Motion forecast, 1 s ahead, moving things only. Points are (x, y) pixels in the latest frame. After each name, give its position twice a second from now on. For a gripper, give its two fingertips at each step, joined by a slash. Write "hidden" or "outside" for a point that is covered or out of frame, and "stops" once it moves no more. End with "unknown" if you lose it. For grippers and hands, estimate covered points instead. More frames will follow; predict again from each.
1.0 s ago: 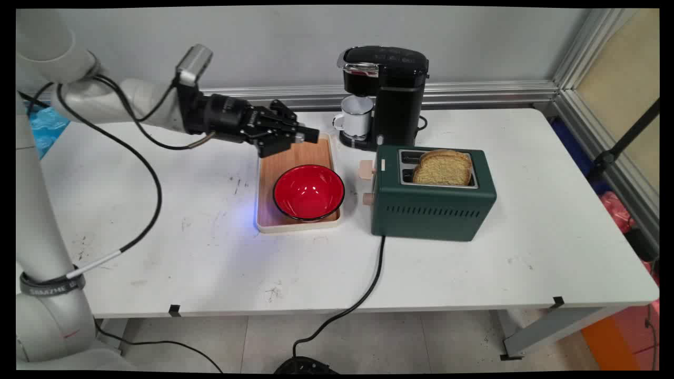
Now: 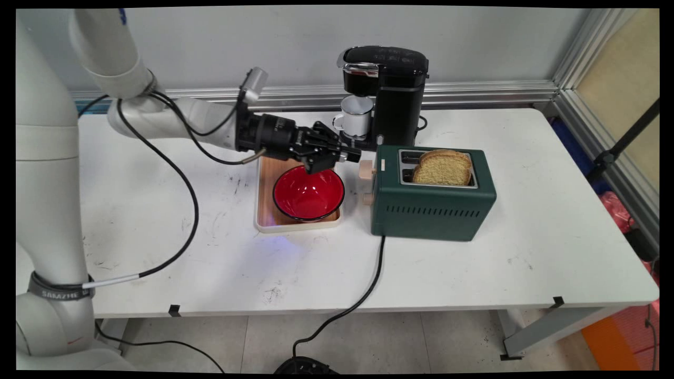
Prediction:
black robot gripper: (359, 158)/(360, 153) (367, 170)/(368, 165) (369, 179)/(370, 174)

